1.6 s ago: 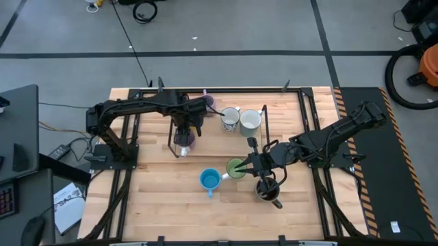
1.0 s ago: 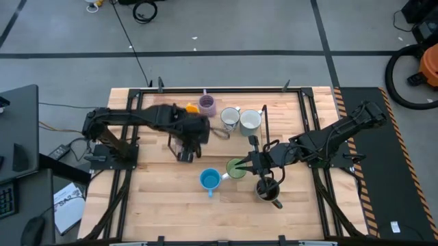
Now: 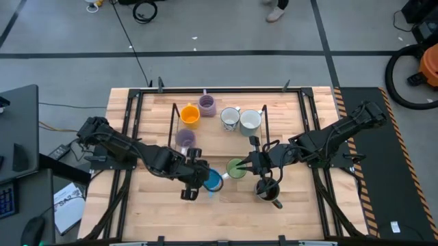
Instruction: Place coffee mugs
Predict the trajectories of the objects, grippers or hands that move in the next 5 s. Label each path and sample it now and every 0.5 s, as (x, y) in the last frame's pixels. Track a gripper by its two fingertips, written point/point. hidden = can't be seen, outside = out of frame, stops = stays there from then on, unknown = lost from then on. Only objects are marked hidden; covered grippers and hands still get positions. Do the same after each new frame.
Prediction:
blue mug: (210, 180) (210, 180) (210, 180) (210, 180) (209, 180) (209, 181) (209, 181) (209, 183) (208, 182) (209, 175) (209, 163)
robot's left gripper: (204, 173)/(203, 181) (205, 173)/(206, 180) (209, 169)/(210, 176) (209, 168)/(210, 175) (209, 166)/(209, 173) (210, 167)/(210, 174) (210, 167)/(210, 174) (210, 171)/(210, 172) (208, 171)/(208, 171) (210, 164)/(210, 164) (209, 152)/(209, 153)
robot's right gripper: (237, 169)/(236, 166) (237, 169)/(236, 166) (237, 169)/(236, 166) (238, 170)/(237, 167) (238, 170)/(237, 167) (242, 173)/(241, 170) (252, 176)/(251, 173) stops

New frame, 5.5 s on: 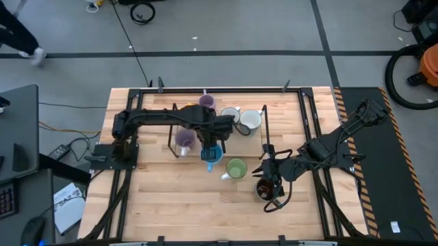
blue mug: (212, 155) (211, 145) (210, 143) (208, 143) stops
robot's left gripper: (212, 143)/(212, 144) (211, 133)/(211, 133) (210, 133)/(210, 133) (210, 133)/(210, 133) (209, 131)/(209, 132) (208, 133)/(208, 133) (207, 131)/(207, 134) (210, 126)/(210, 131) (221, 129)/(221, 135) (225, 137)/(225, 142) (223, 138)/(223, 144)

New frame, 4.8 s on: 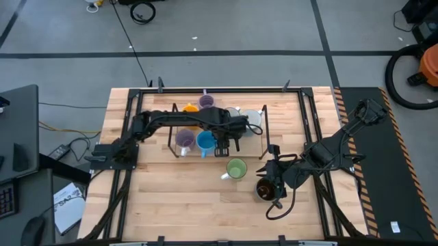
robot's left gripper: (225, 137)/(225, 143) (221, 139)/(221, 145) (220, 138)/(220, 144) (219, 138)/(219, 144) (218, 138)/(218, 144) (218, 138)/(218, 143) (222, 136)/(222, 142) (234, 143)/(233, 150) (227, 166)/(226, 173) (215, 167)/(215, 174) (212, 161)/(213, 167)
robot's right gripper: (257, 175)/(257, 172) (257, 175)/(257, 172) (257, 175)/(257, 172) (257, 175)/(257, 172) (257, 175)/(257, 172) (257, 175)/(257, 172) (257, 172)/(256, 169) (256, 167)/(256, 164) (254, 171)/(254, 169) (239, 161)/(239, 159) (232, 158)/(232, 155)

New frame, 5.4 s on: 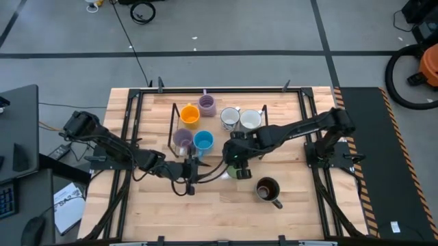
green mug with white handle: (235, 169) (235, 169) (235, 169) (236, 169) (237, 170) (238, 170) (237, 171) (232, 167) (226, 160) (224, 151) (224, 146)
robot's left gripper: (212, 167)/(212, 174) (210, 173)/(210, 180) (209, 178)/(208, 185) (209, 178)/(208, 185) (202, 182)/(202, 189) (200, 186)/(199, 192) (198, 189)/(197, 195) (198, 189)/(197, 195) (196, 193)/(195, 199) stops
robot's right gripper: (232, 164)/(231, 157) (234, 163)/(233, 156) (237, 163)/(236, 157) (238, 163)/(237, 158) (238, 164)/(237, 161) (237, 163)/(237, 162) (236, 164)/(236, 163) (231, 162)/(230, 160) (222, 154)/(221, 153) (219, 144)/(218, 143) (221, 141)/(220, 140)

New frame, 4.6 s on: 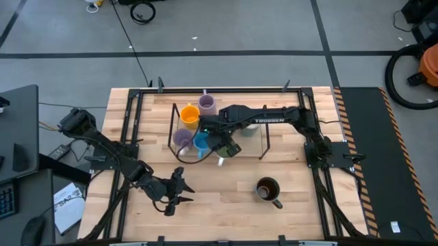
robot's left gripper: (195, 193)/(194, 200) (195, 193)/(194, 200) (196, 192)/(195, 199) (197, 191)/(196, 197) (197, 191)/(196, 197) (196, 191)/(196, 198) (196, 191)/(196, 198) (196, 191)/(195, 197) (196, 191)/(195, 197) (195, 190)/(194, 197) (196, 178)/(195, 185)
robot's right gripper: (219, 143)/(218, 142) (220, 140)/(219, 139) (220, 135)/(219, 134) (221, 136)/(220, 134) (222, 137)/(221, 136) (222, 139)/(220, 136) (223, 139)/(221, 135) (224, 140)/(220, 134) (222, 139)/(219, 132) (222, 137)/(220, 129) (234, 156)/(231, 148)

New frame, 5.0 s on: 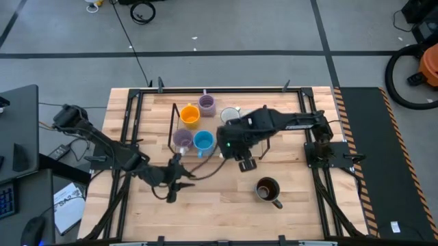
dark brown mug: (268, 191) (268, 191) (268, 191) (268, 191) (269, 191) (267, 194) (266, 193) (259, 186) (252, 173) (251, 160) (250, 152)
robot's left gripper: (196, 178)/(195, 185) (197, 169)/(197, 176) stops
robot's right gripper: (234, 156)/(231, 148) (248, 178)/(246, 169) (262, 182)/(261, 174) (263, 186)/(262, 178) (263, 187)/(261, 181) (262, 186)/(261, 182) (262, 184)/(261, 182) (255, 178)/(254, 176) (250, 162)/(249, 160) (249, 151)/(248, 149) (247, 144)/(247, 142)

